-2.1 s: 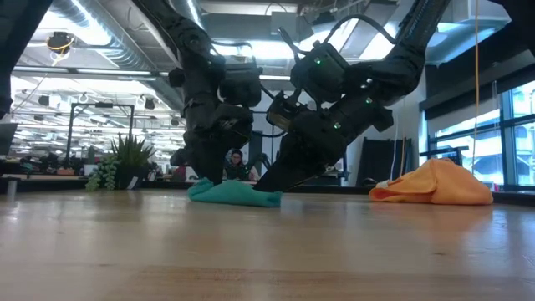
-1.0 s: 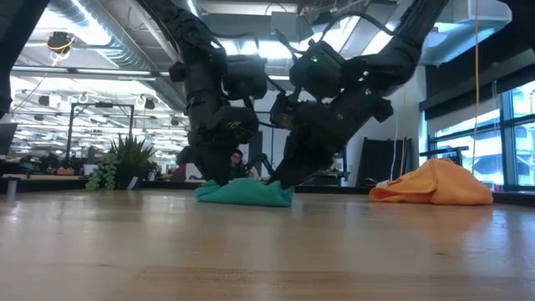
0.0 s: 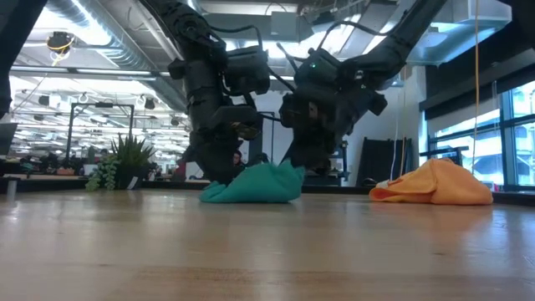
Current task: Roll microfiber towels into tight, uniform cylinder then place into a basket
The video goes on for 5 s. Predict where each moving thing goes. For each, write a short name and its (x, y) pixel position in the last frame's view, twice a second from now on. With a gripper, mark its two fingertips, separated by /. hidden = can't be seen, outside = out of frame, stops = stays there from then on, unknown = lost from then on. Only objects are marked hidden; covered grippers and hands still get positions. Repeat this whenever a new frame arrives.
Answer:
robot's right gripper: (279, 172)/(279, 173) (282, 169)/(282, 170) (279, 182)/(279, 182) (275, 188)/(275, 189) (263, 180)/(265, 185) (265, 153)/(267, 164) (307, 145)/(300, 155) (292, 151)/(283, 154) (279, 161)/(270, 160) (274, 163)/(268, 161) (270, 175)/(263, 174)

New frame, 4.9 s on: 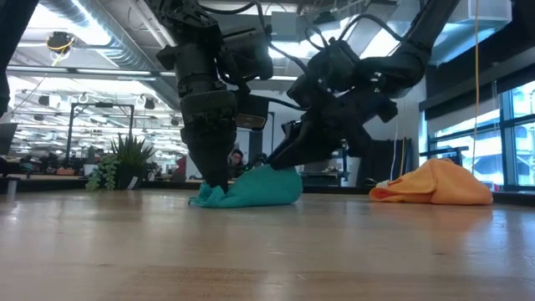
teal microfiber towel: (249, 188) (249, 190) (249, 189) (246, 192) (244, 193) (243, 193) (241, 193) (240, 193) (238, 189) stops
robot's left gripper: (218, 201)/(218, 201) (218, 201)/(218, 201) (218, 201)/(218, 201) (218, 201)/(218, 201) (219, 201)/(219, 201) (219, 201)/(219, 201) (219, 201)/(219, 201) (217, 198)/(217, 198) (210, 176)/(210, 176) (215, 168)/(216, 168) (216, 169)/(218, 166)
robot's right gripper: (271, 165)/(265, 163) (270, 176)/(264, 176) (267, 170)/(267, 170) (263, 180)/(263, 180) (261, 192)/(261, 192) (262, 199)/(262, 200) stops

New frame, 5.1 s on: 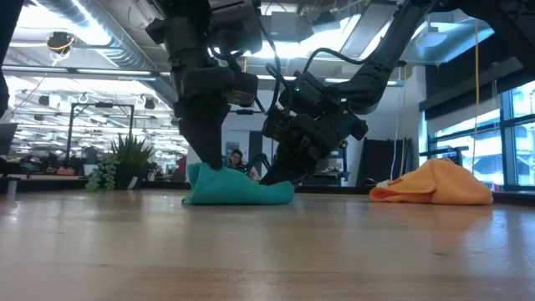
teal microfiber towel: (236, 187) (236, 187) (236, 188) (237, 190) (238, 191) (239, 191) (241, 190) (242, 189) (246, 188) (251, 188) (266, 188)
robot's left gripper: (216, 169)/(218, 166) (216, 145)/(218, 142) (219, 137)/(221, 134) (222, 182)/(224, 182) (217, 199)/(219, 200) (216, 200)/(217, 202) (216, 201)/(217, 202) (216, 201)/(217, 203) (219, 201)/(215, 203) (226, 199)/(222, 202) (240, 196)/(237, 199)
robot's right gripper: (259, 197)/(259, 197) (259, 197)/(259, 198) (259, 197)/(260, 198) (260, 195)/(260, 197) (260, 195)/(260, 198) (262, 191)/(262, 193) (282, 174)/(282, 175) (312, 137)/(311, 137) (332, 107)/(331, 108) (337, 107)/(336, 108) (337, 115)/(335, 115)

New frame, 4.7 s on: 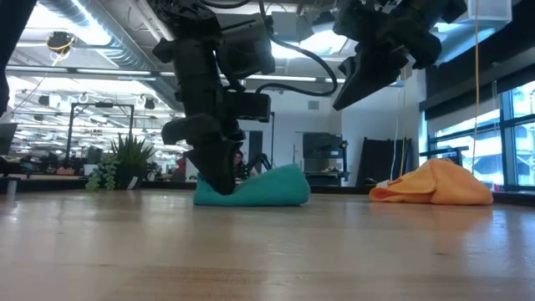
teal microfiber towel: (253, 188) (274, 188) (283, 188) (283, 188) (284, 188) stops
robot's left gripper: (230, 198)/(226, 201) (251, 192)/(248, 195) (261, 187)/(258, 190) (261, 186)/(259, 189) (261, 185)/(259, 189) (262, 185)/(260, 188) (262, 185)/(260, 188) (264, 184)/(262, 187) stops
robot's right gripper: (337, 107)/(336, 108) (338, 120)/(336, 120) (343, 114)/(340, 114) (343, 114)/(340, 115) (344, 137)/(341, 137) (348, 150)/(346, 150) (347, 149)/(344, 149) (341, 161)/(339, 160) (343, 164)/(324, 154) (324, 184)/(307, 171) (312, 206)/(299, 193)

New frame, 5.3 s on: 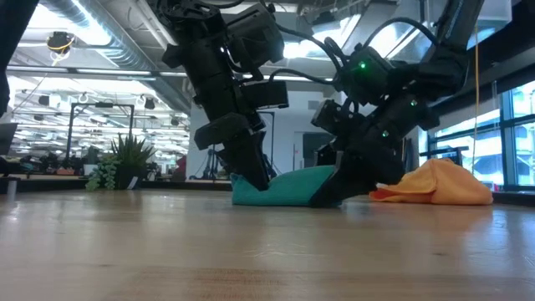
teal microfiber towel: (288, 188) (288, 188) (288, 187) (290, 186) (291, 186) (291, 186) (291, 185) (292, 181) (318, 147) (376, 84) (453, 59)
robot's left gripper: (267, 183)/(265, 186) (267, 183)/(265, 186) (267, 183)/(265, 186) (267, 182)/(266, 185) (270, 181)/(269, 184) (270, 181)/(269, 184) (270, 180)/(268, 184) (267, 144)/(266, 146) (244, 106)/(243, 105) (228, 83)/(225, 80) (226, 78)/(224, 74)
robot's right gripper: (310, 206)/(298, 196) (310, 206)/(298, 197) (310, 205)/(300, 199) (307, 204)/(302, 201) (306, 203)/(303, 201) (306, 203)/(303, 201) (306, 203)/(304, 201) (306, 203)/(305, 202) (321, 150)/(320, 150) (398, 93)/(395, 94) (502, 69)/(496, 72)

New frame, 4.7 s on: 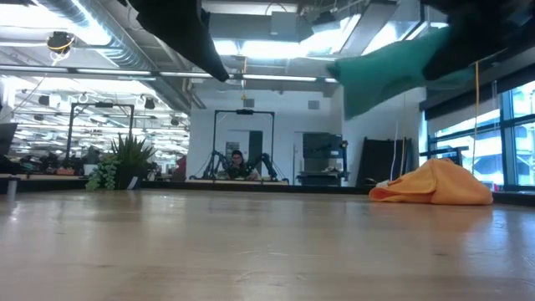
teal microfiber towel: (400, 68) (480, 55) hidden hidden hidden hidden hidden hidden hidden hidden hidden
robot's left gripper: (226, 79)/(222, 75) (226, 78)/(225, 74) (230, 75)/(230, 70) (237, 69)/(237, 64) (236, 69)/(235, 63) (237, 57)/(234, 45) stops
robot's right gripper: (427, 78)/(423, 80) outside outside outside outside outside outside outside stops

